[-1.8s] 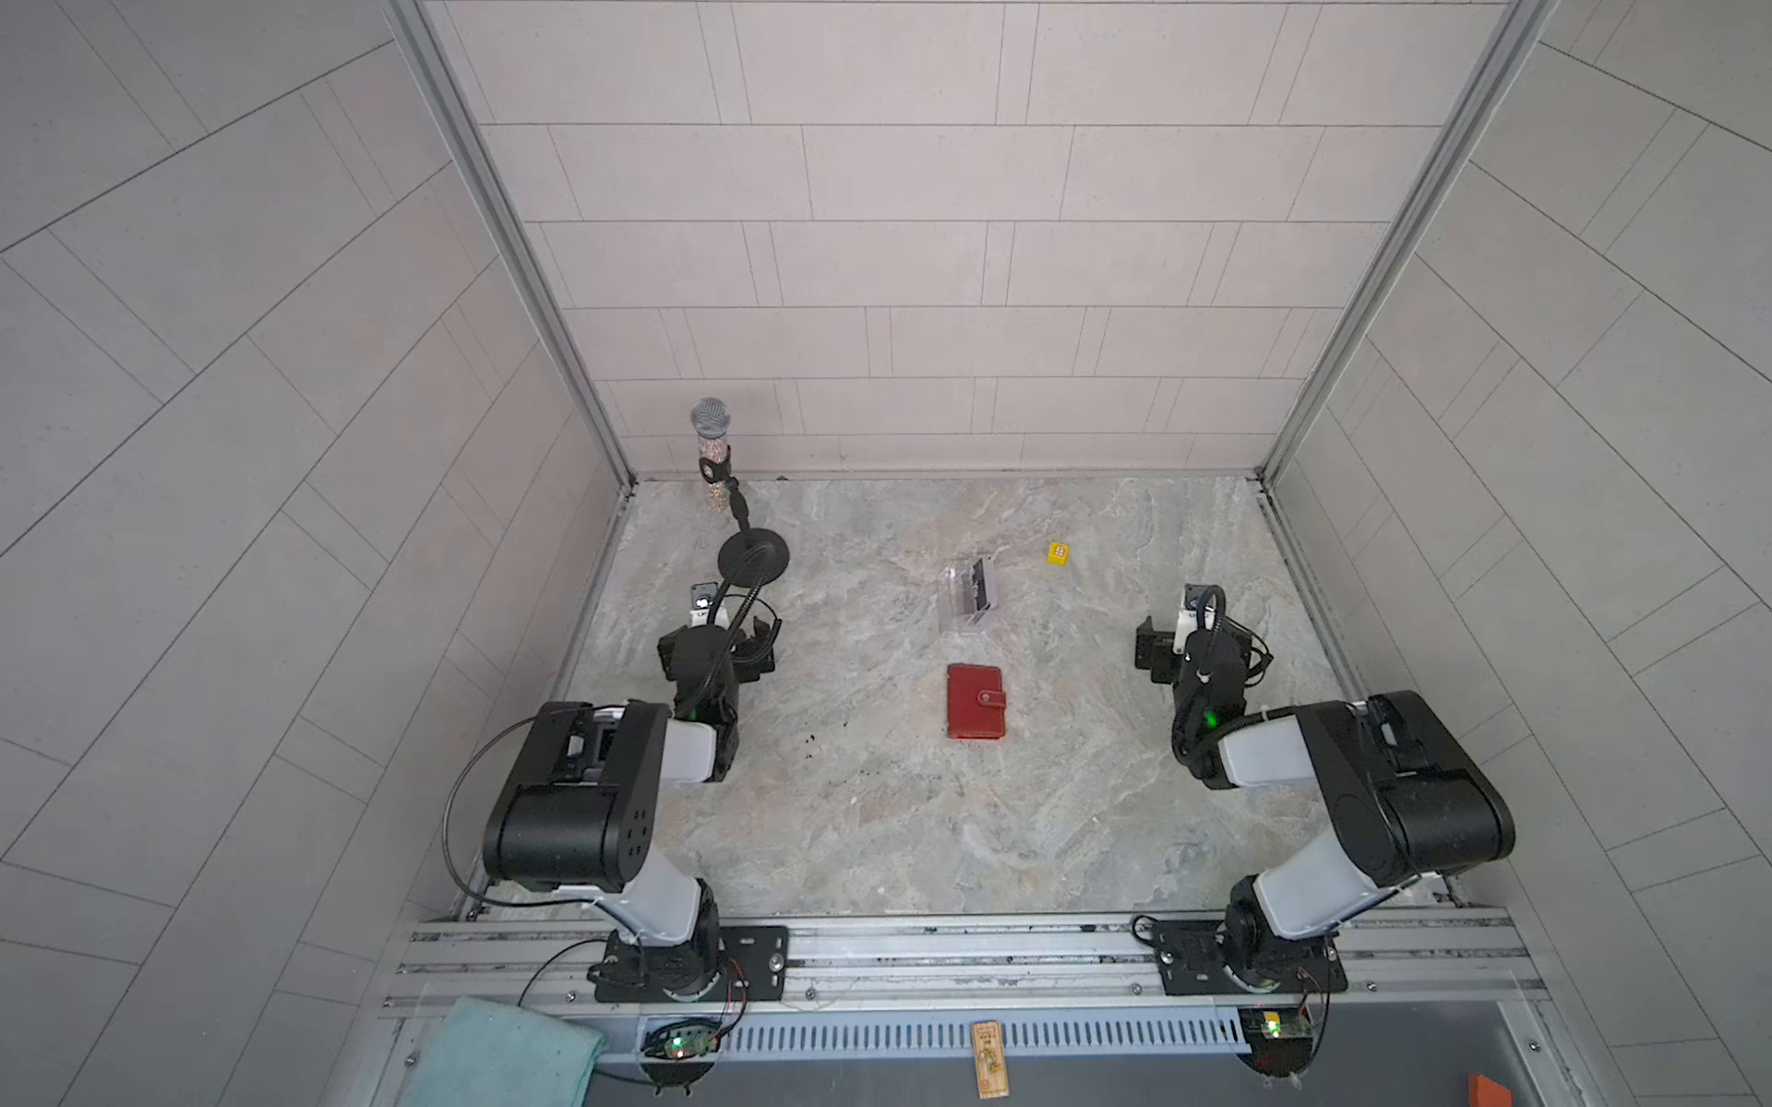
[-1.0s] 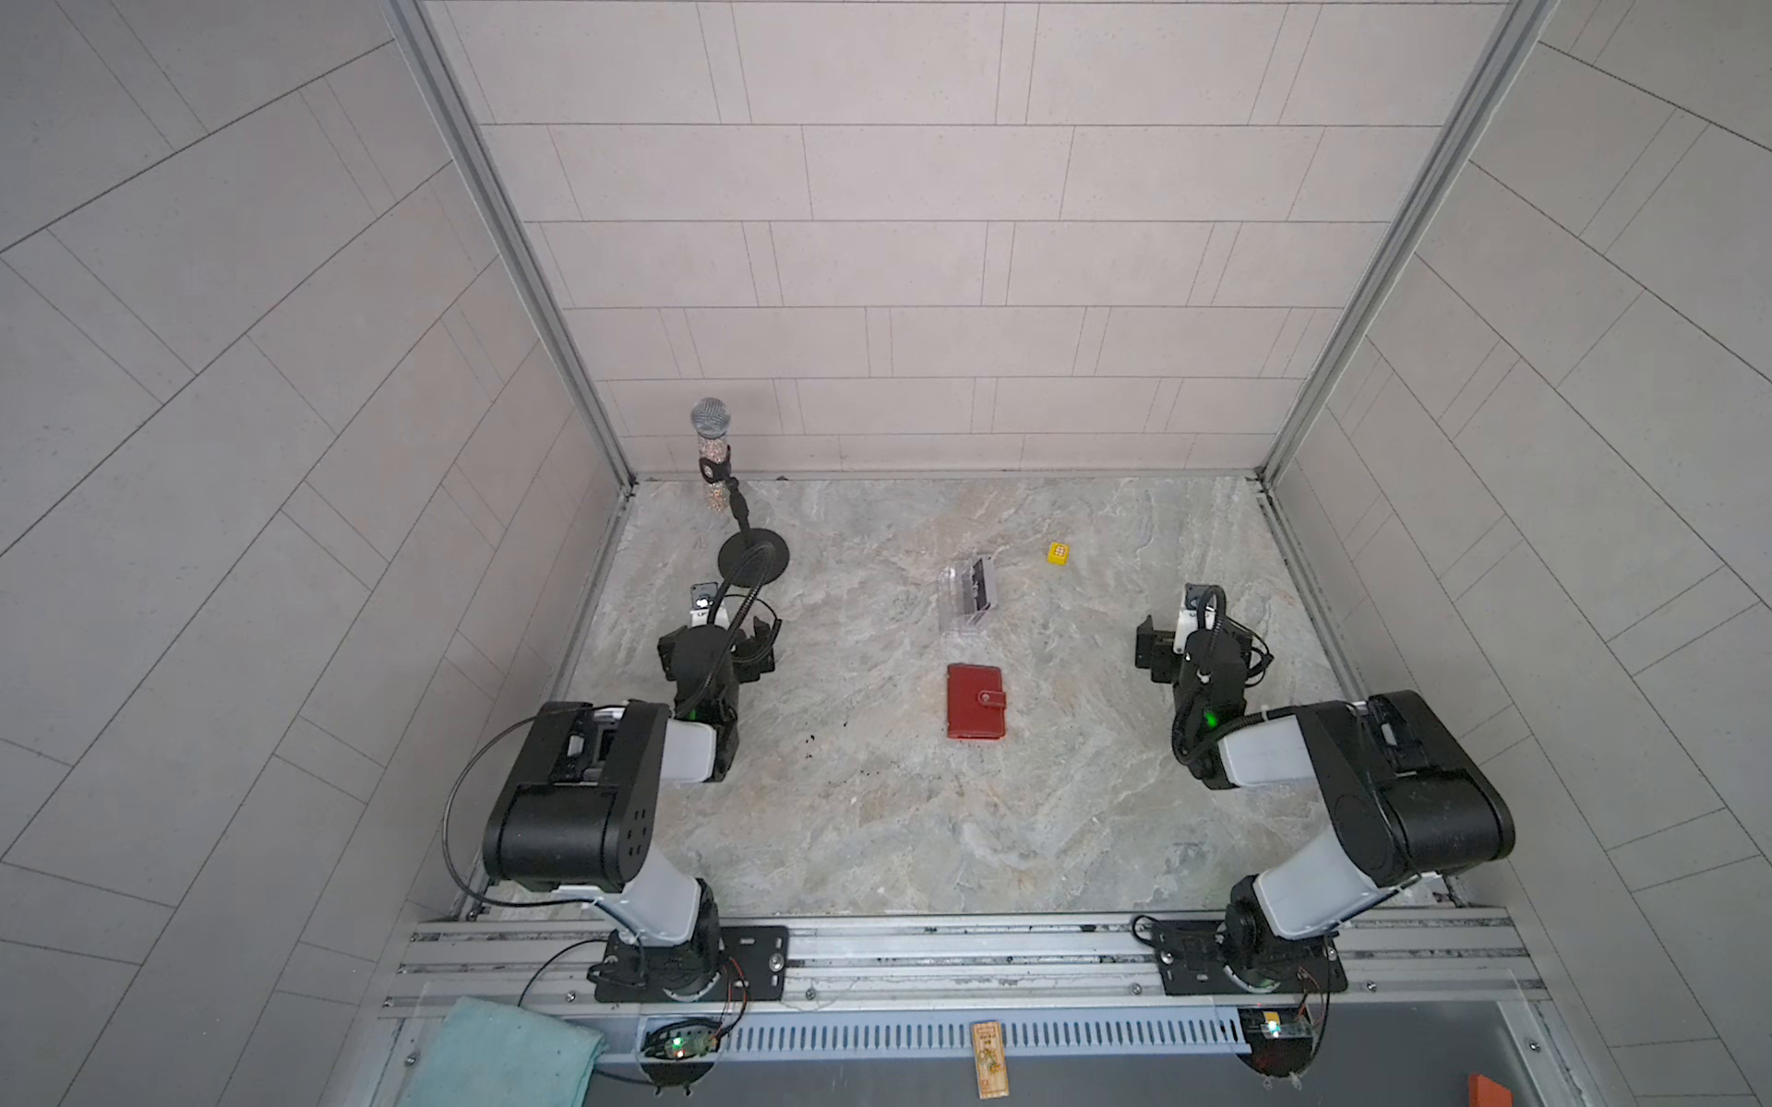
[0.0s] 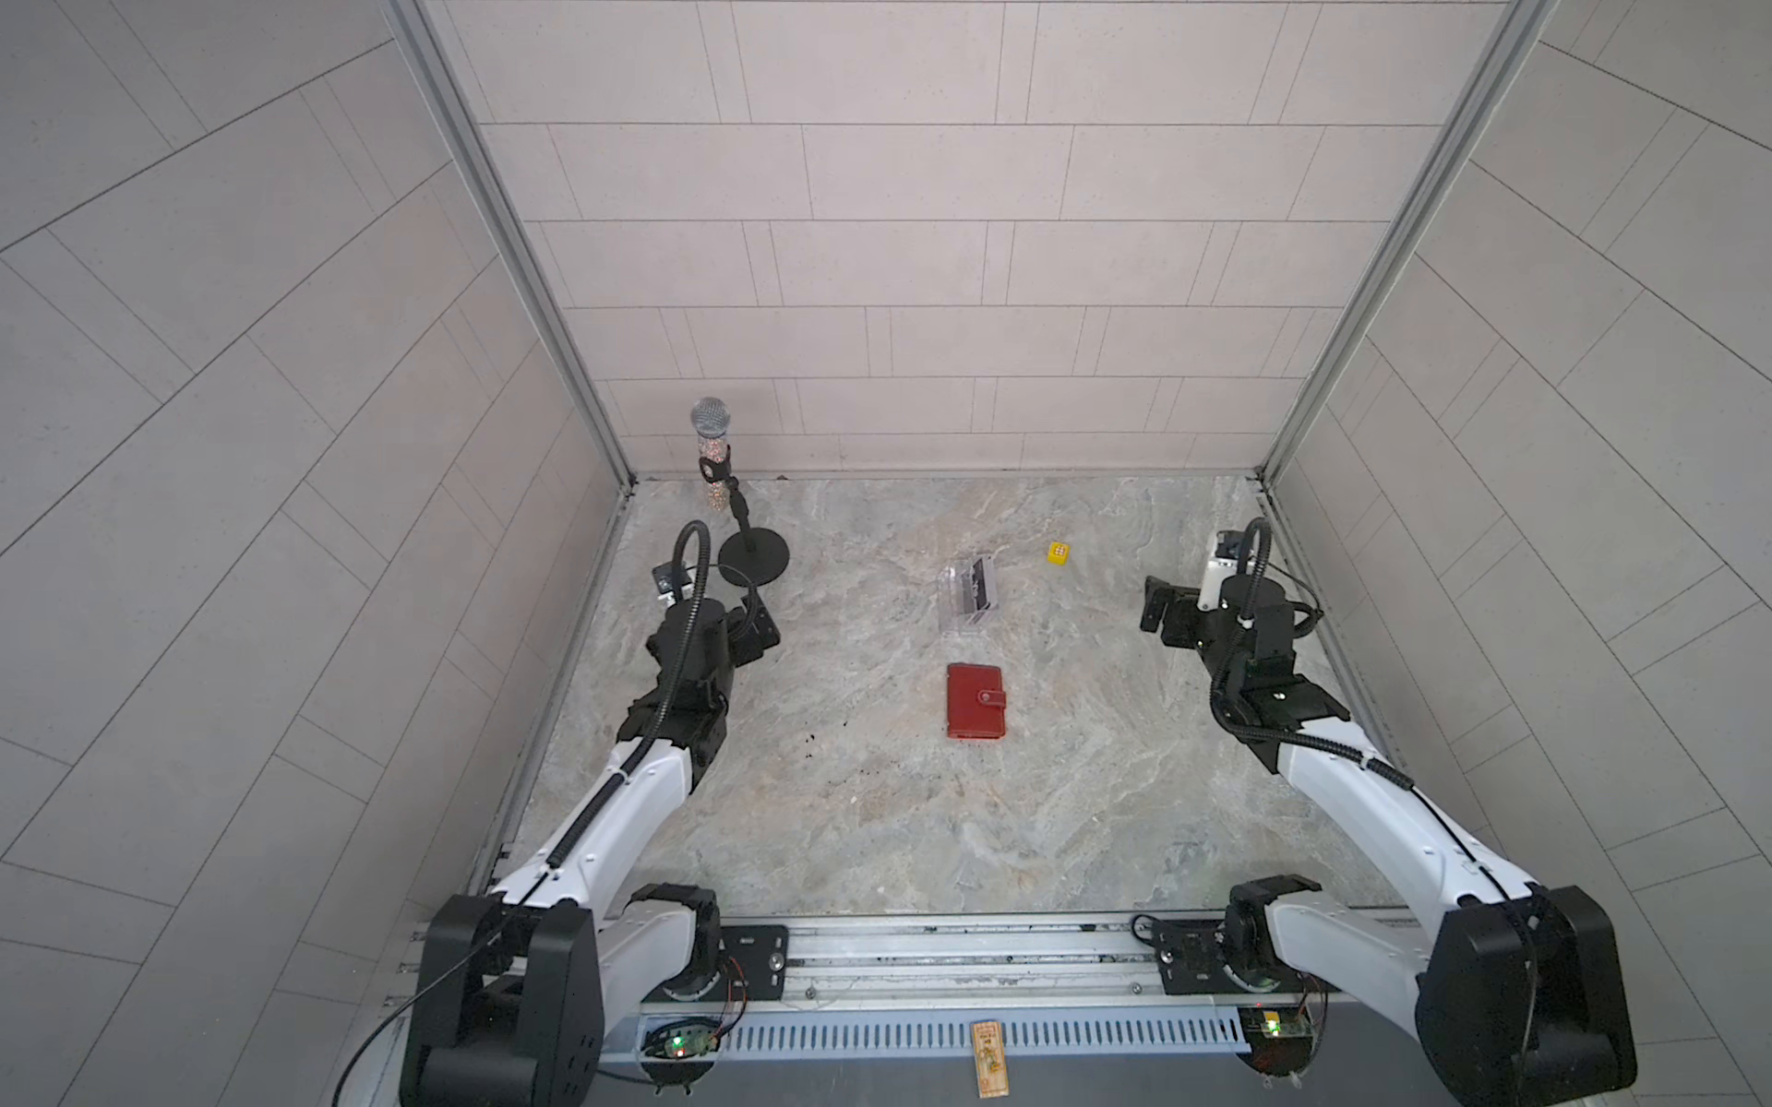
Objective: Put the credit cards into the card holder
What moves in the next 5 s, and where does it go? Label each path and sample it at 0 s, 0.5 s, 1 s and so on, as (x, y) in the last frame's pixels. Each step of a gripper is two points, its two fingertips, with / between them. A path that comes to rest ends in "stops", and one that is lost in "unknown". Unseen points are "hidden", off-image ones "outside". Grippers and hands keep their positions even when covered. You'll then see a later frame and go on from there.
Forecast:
left gripper: (756, 592)/(767, 609) (890, 666)/(901, 680) (939, 683)/(947, 697) (955, 684)/(964, 695) (959, 686)/(966, 697) (962, 690)/(967, 701) stops
right gripper: (1155, 576)/(1143, 587) (1035, 673)/(1028, 686) (993, 687)/(987, 701) (984, 689)/(979, 702) (986, 692)/(982, 706) (990, 696)/(987, 710) (997, 702)/(995, 716) (1007, 700)/(1007, 714) (988, 700)/(987, 712) stops

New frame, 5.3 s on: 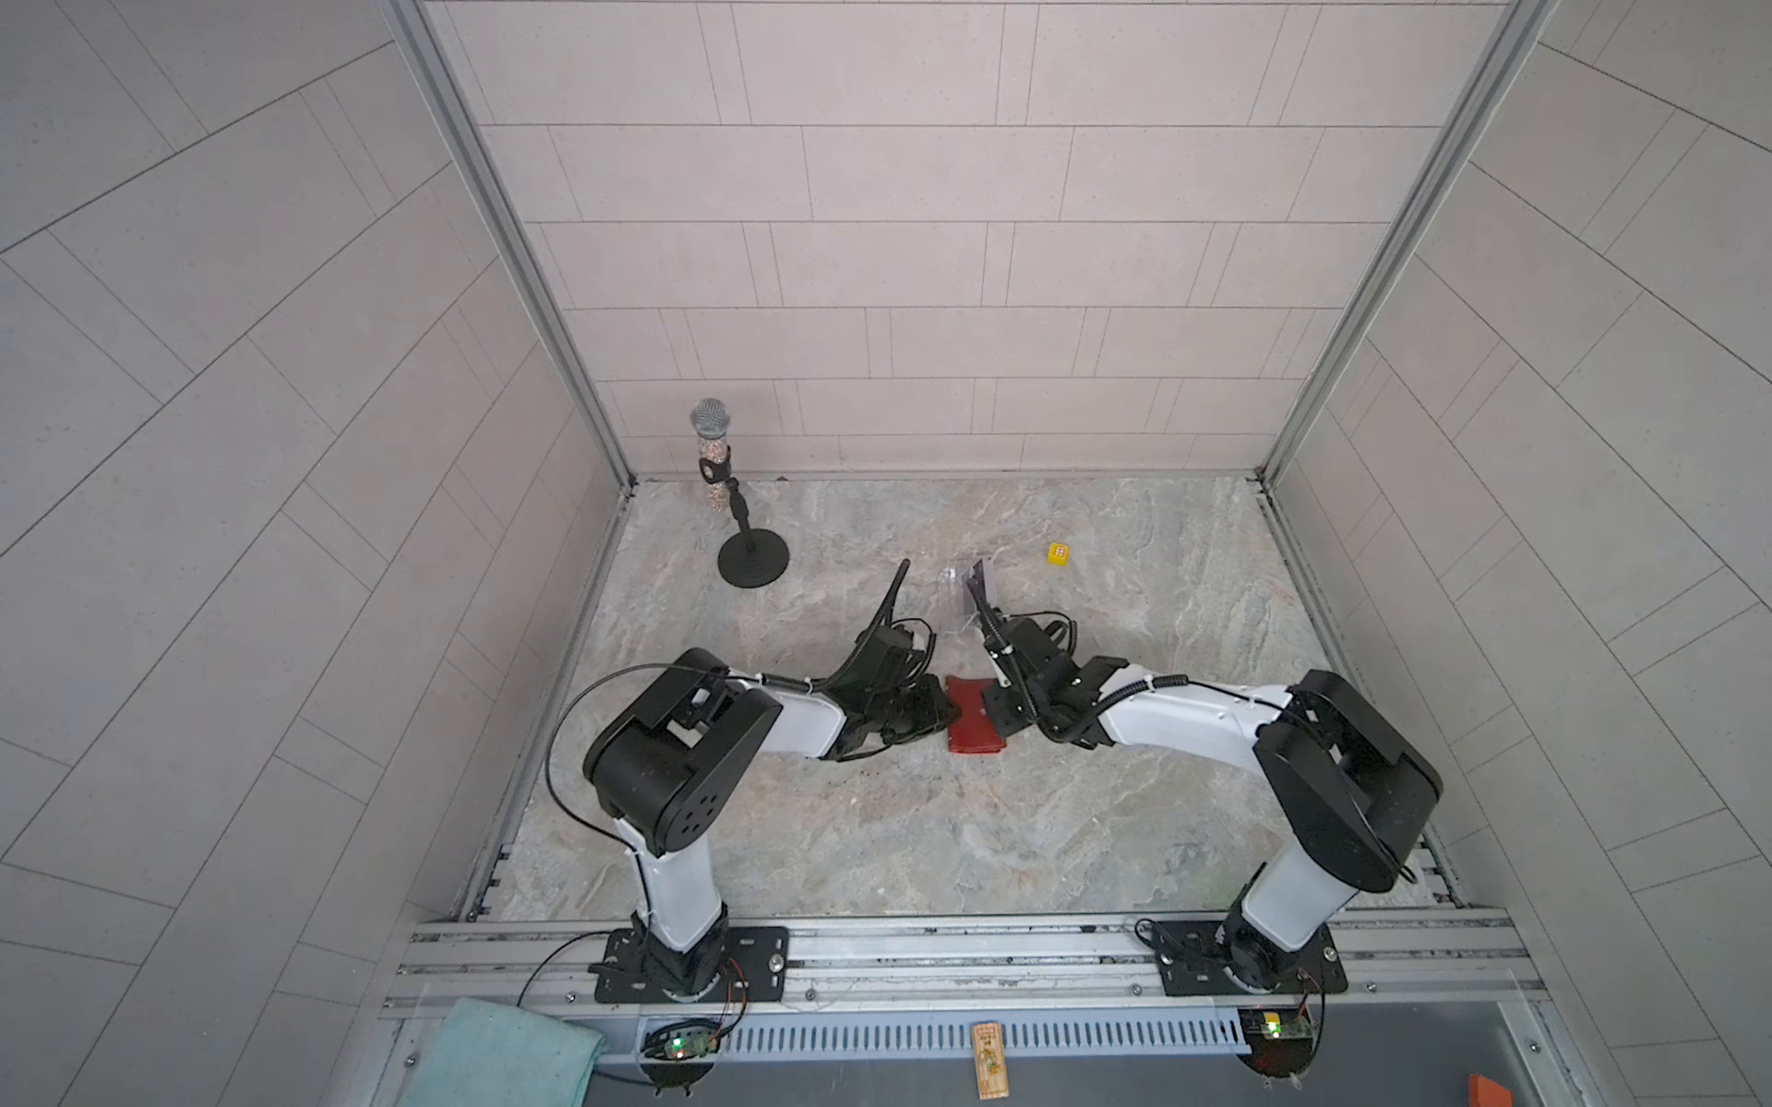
left gripper: (955, 706)/(961, 714) (953, 699)/(958, 707) (965, 687)/(966, 699) (970, 686)/(970, 699) (961, 695)/(964, 705) (946, 705)/(949, 713) (941, 707)/(946, 715) (946, 699)/(952, 707) (944, 699)/(947, 711) (932, 711)/(932, 726) (917, 728)/(916, 740)
right gripper: (988, 697)/(988, 708) (1000, 674)/(998, 683) (987, 669)/(985, 677) (979, 670)/(977, 679) (979, 670)/(980, 682) (988, 677)/(991, 691) (993, 681)/(997, 696) (994, 681)/(1000, 697) (996, 689)/(1002, 706) (1003, 703)/(1008, 719) (1021, 708)/(1024, 723)

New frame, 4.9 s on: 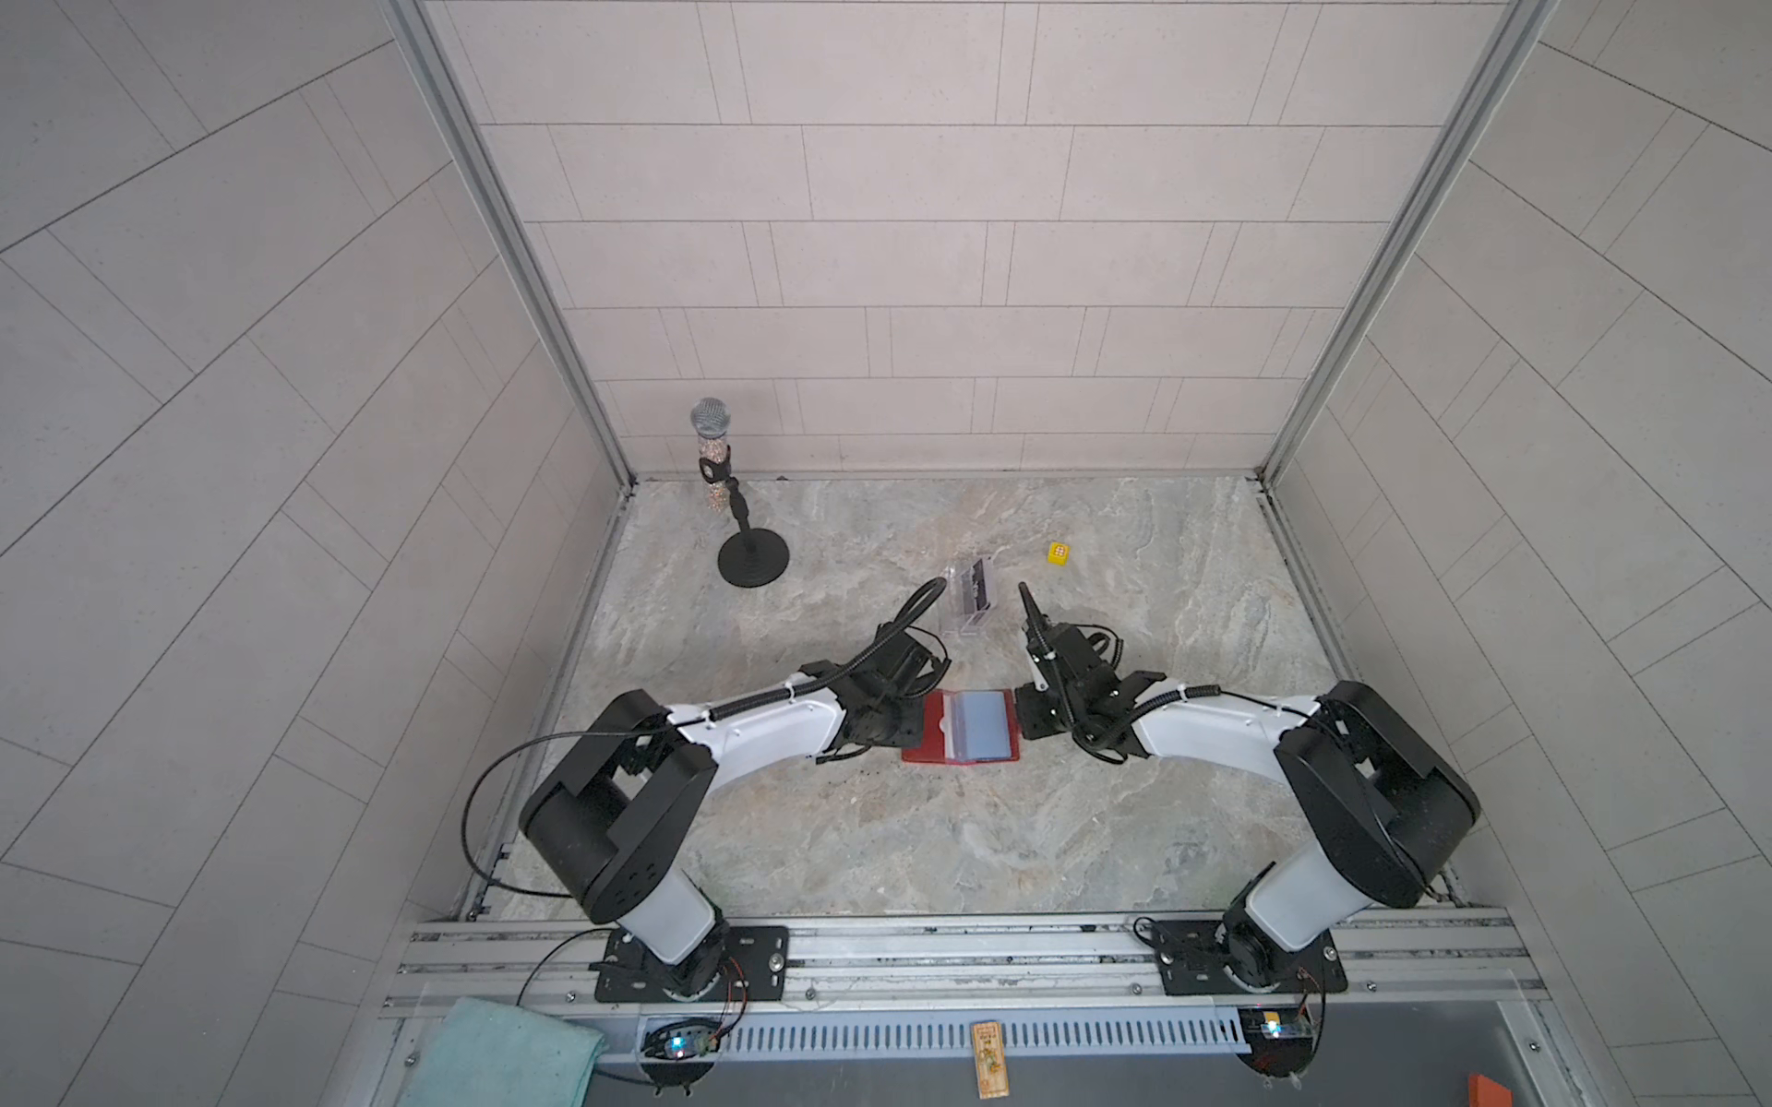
left gripper: (916, 731)/(916, 742) (919, 717)/(916, 733) (968, 705)/(960, 726) stops

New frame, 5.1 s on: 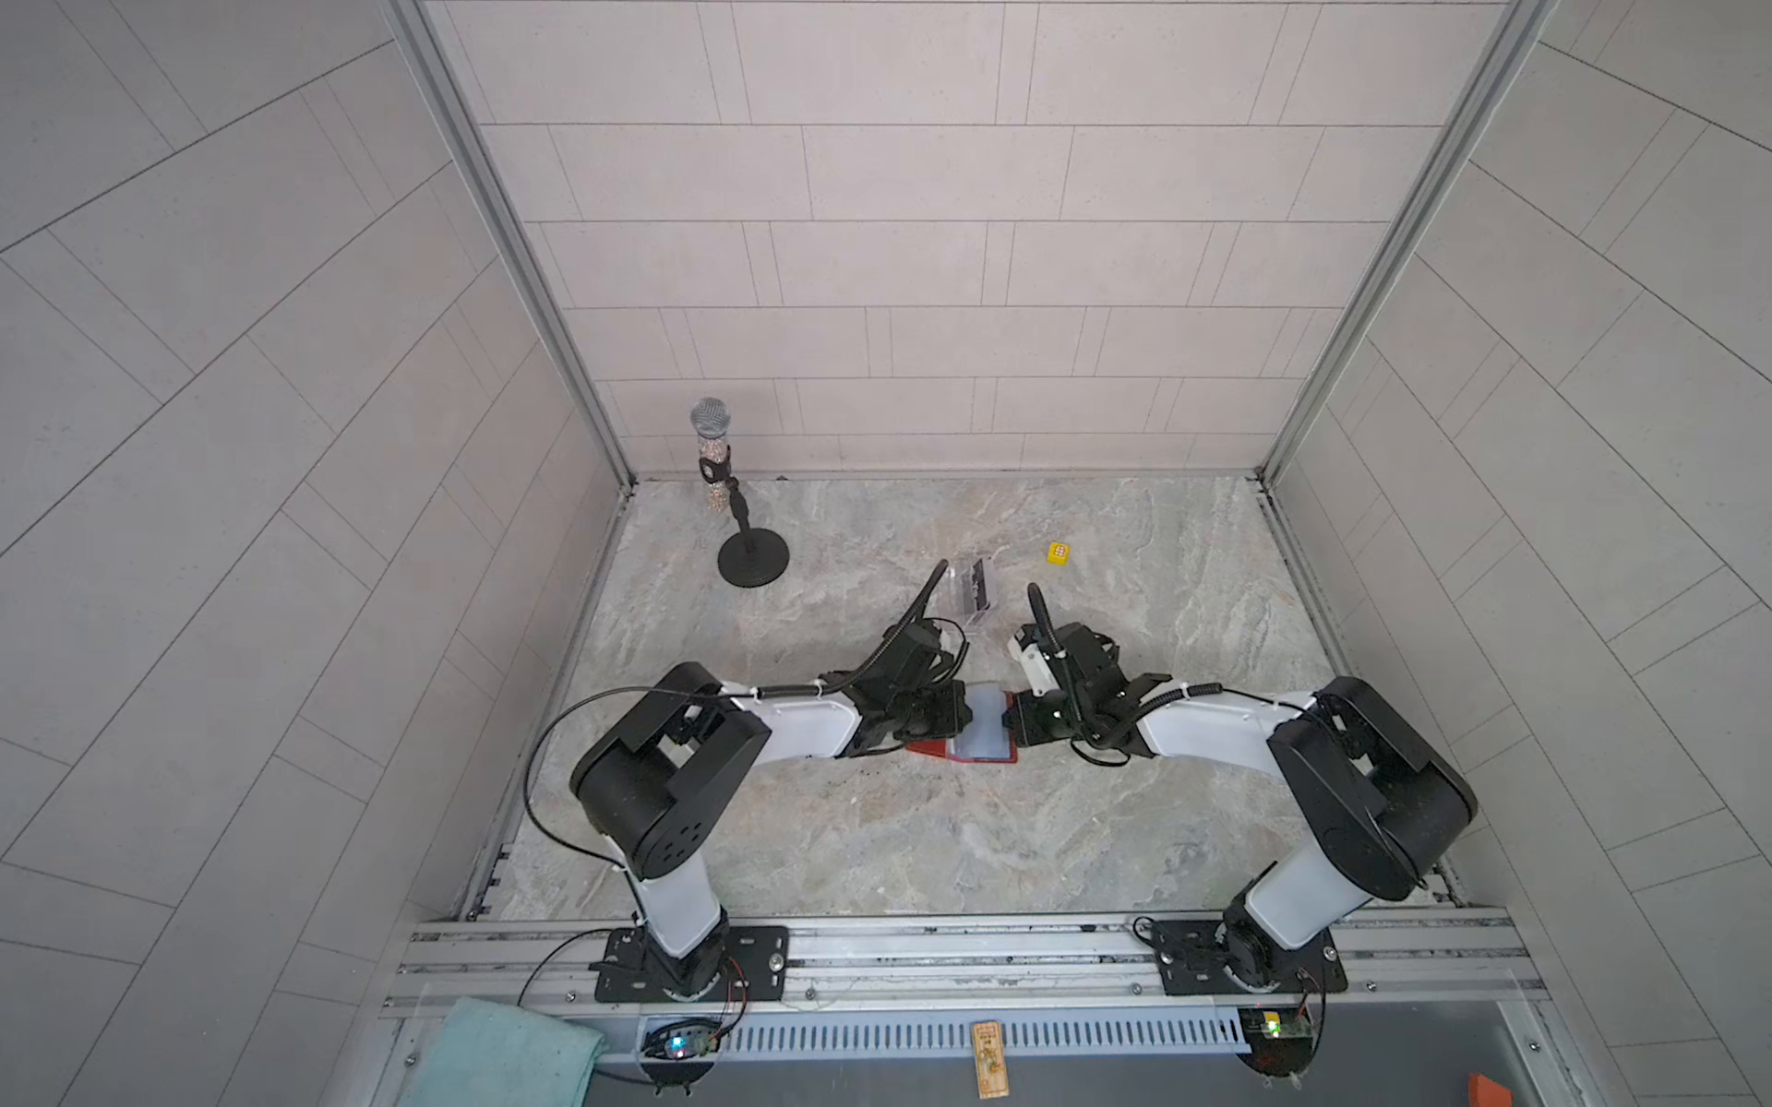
left gripper: (972, 711)/(969, 722) (972, 710)/(969, 720) (975, 703)/(969, 720) (964, 701)/(956, 723) (941, 703)/(933, 728) (940, 717)/(933, 739) (935, 677)/(930, 701) (935, 611)/(931, 632) (951, 579)/(948, 593) stops
right gripper: (1002, 714)/(1005, 725) (1001, 714)/(1003, 727) (993, 709)/(994, 721) (973, 708)/(974, 718) (947, 711)/(950, 720) (950, 711)/(953, 721) (967, 673)/(970, 682) (984, 608)/(987, 619) (982, 575)/(985, 588) stops

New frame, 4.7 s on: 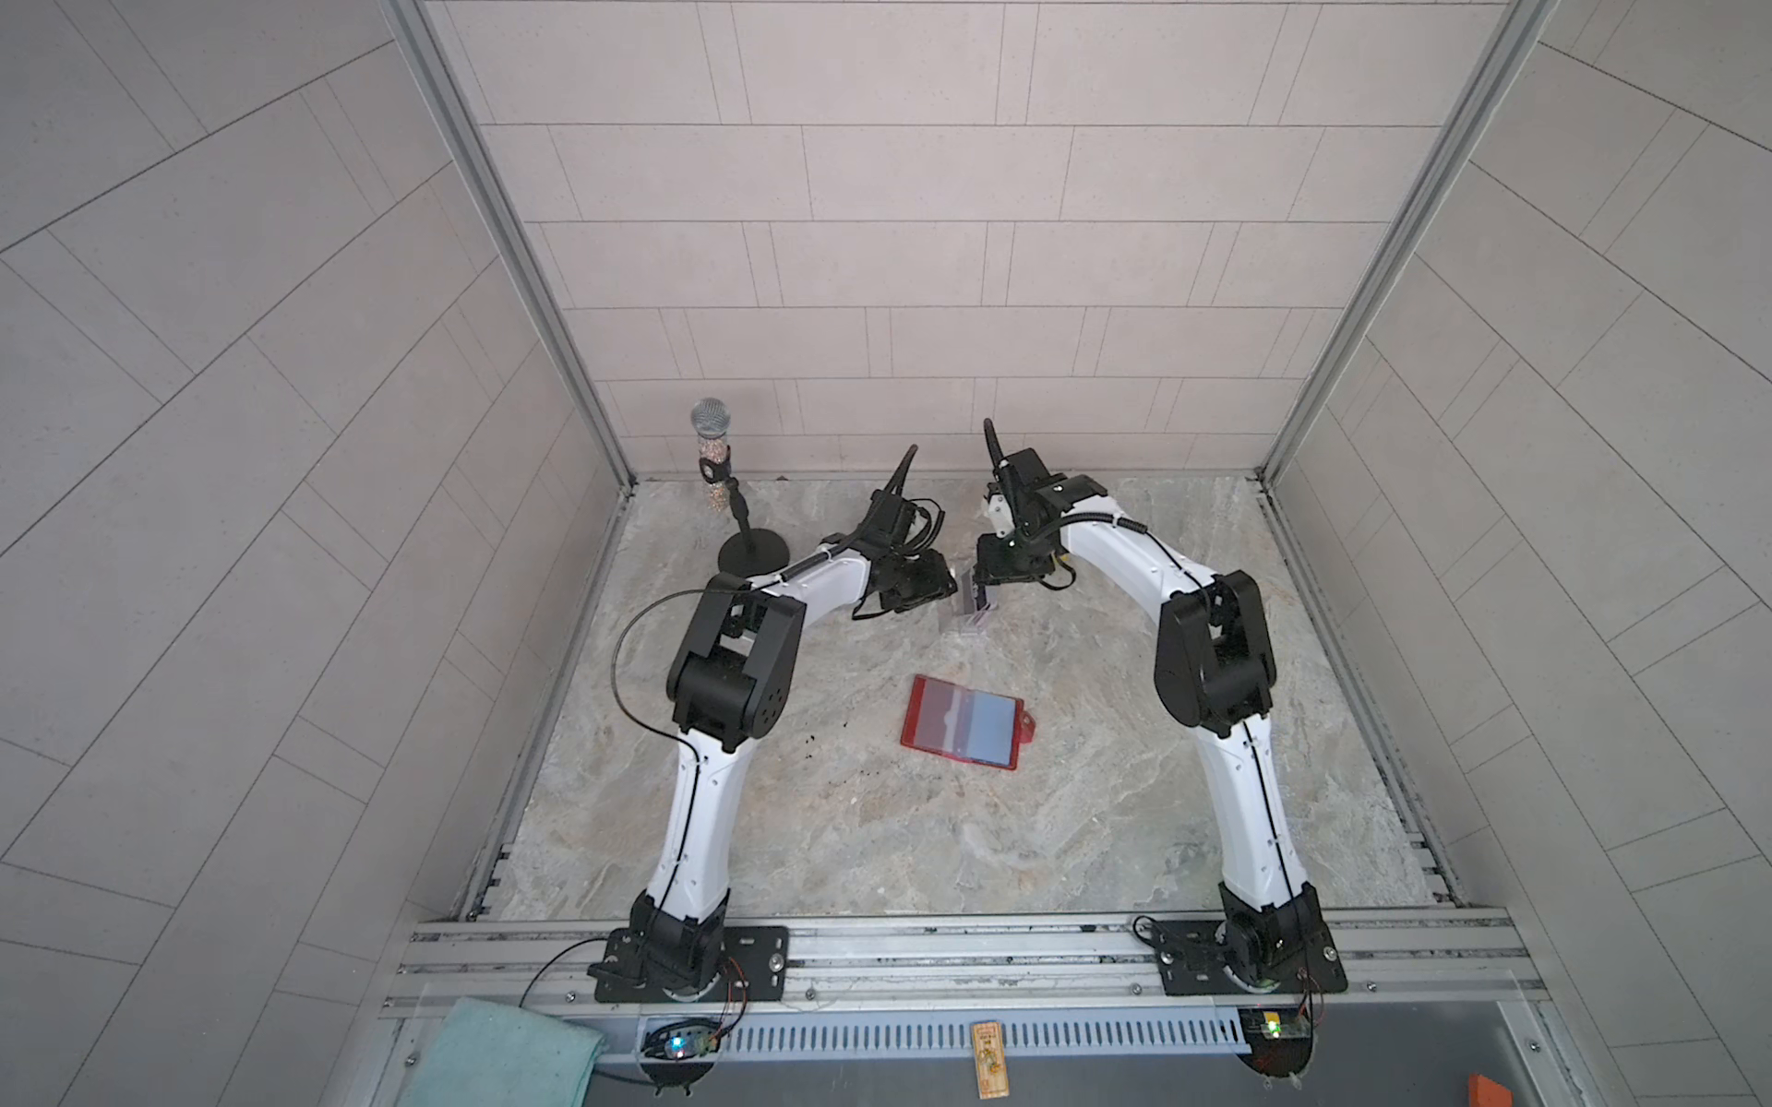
black credit card: (980, 587) (980, 587) (980, 587) (980, 587) (980, 587) (980, 587) (980, 587) (980, 585) (980, 577) (995, 603) (1015, 638)
left gripper: (955, 581)/(952, 592) (952, 584)/(952, 592) (954, 585)/(952, 594) (955, 587)/(952, 595) (955, 587)/(952, 595) (955, 587)/(952, 595) (955, 587)/(952, 595) (955, 587)/(952, 595) (955, 589)/(955, 597) (944, 616)/(944, 625) (929, 650)/(929, 658)
right gripper: (975, 573)/(983, 584) (972, 578)/(983, 589) (973, 581)/(983, 588) (975, 584)/(983, 587) (975, 584)/(983, 587) (975, 584)/(983, 587) (975, 582)/(981, 585) (972, 579)/(978, 582) (972, 574)/(977, 577) (992, 599)/(996, 603) (1016, 631)/(1020, 636)

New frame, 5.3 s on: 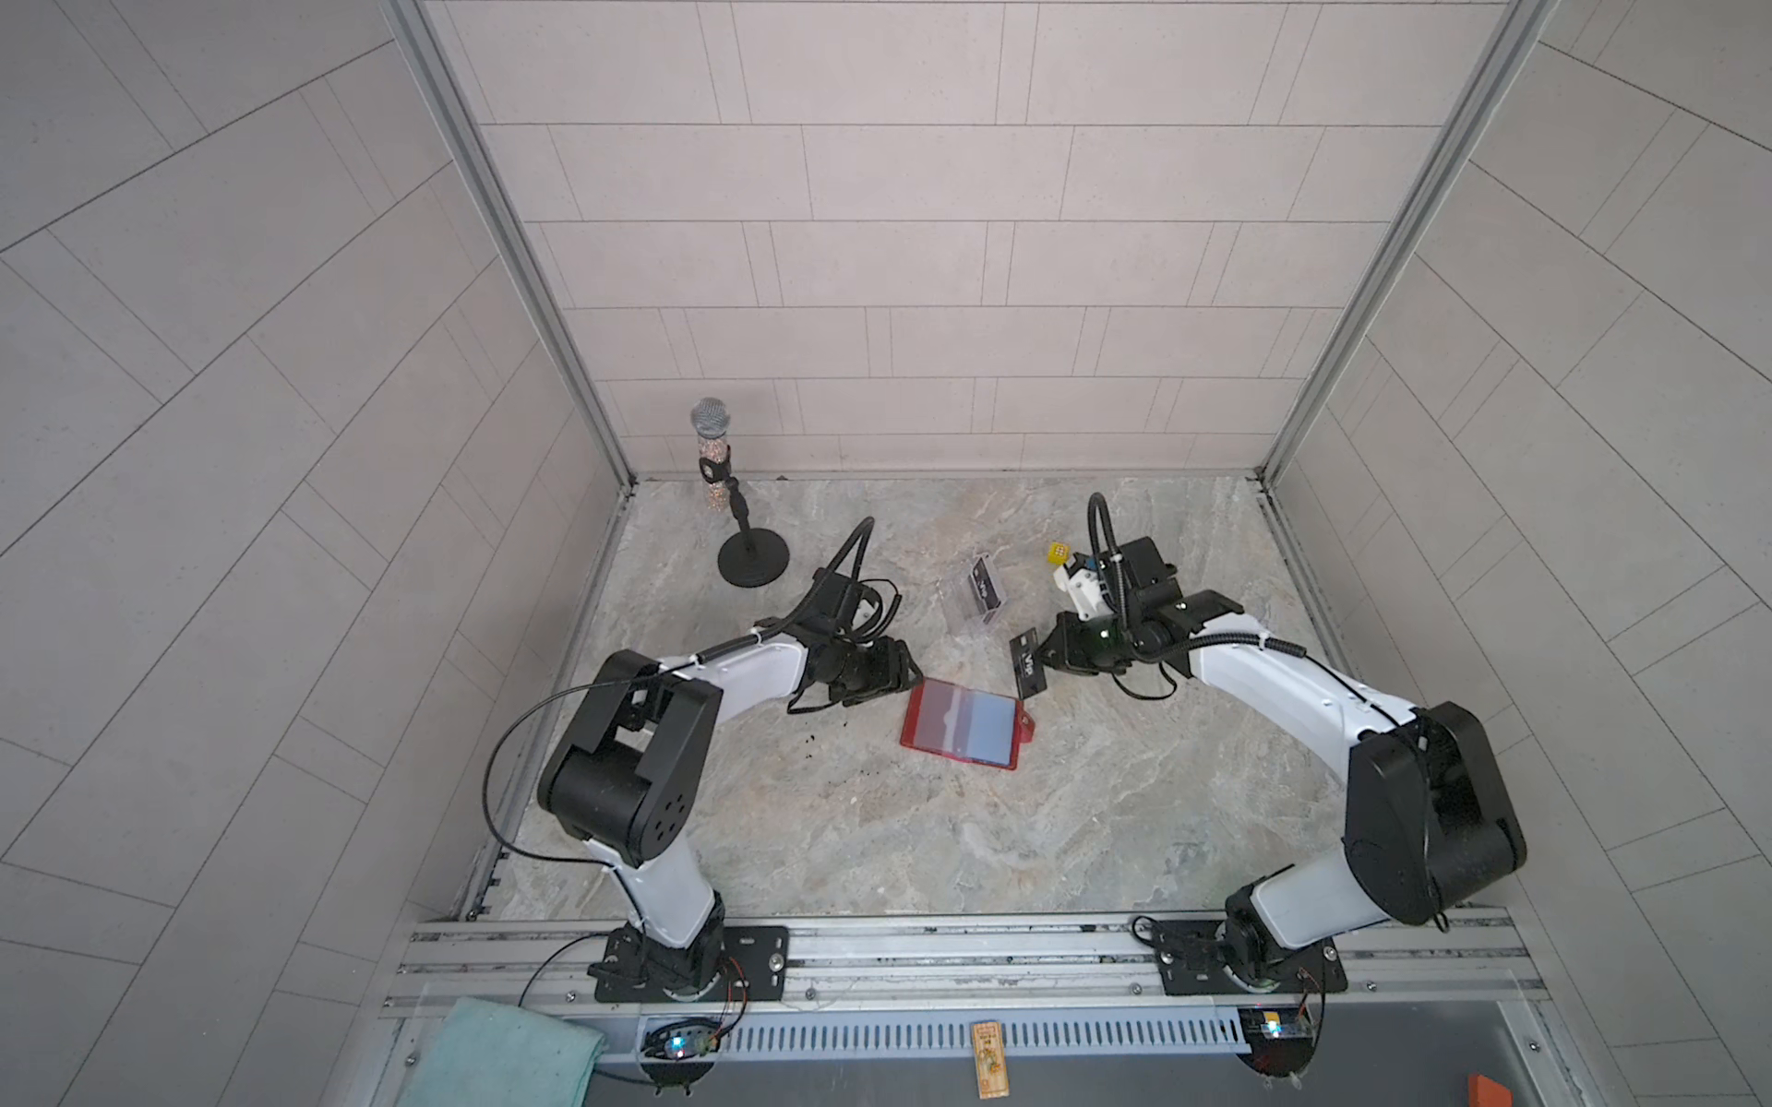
black credit card: (1027, 661) (999, 693) (986, 706) (988, 717) stops
left gripper: (919, 673)/(919, 681) (922, 694)/(922, 702) (920, 720)/(920, 728) stops
right gripper: (1033, 653)/(1036, 659) (1007, 684)/(1010, 690) (994, 695)/(997, 700) (996, 706)/(999, 711) (994, 705)/(997, 711) (993, 703)/(996, 709) (988, 706)/(991, 712) stops

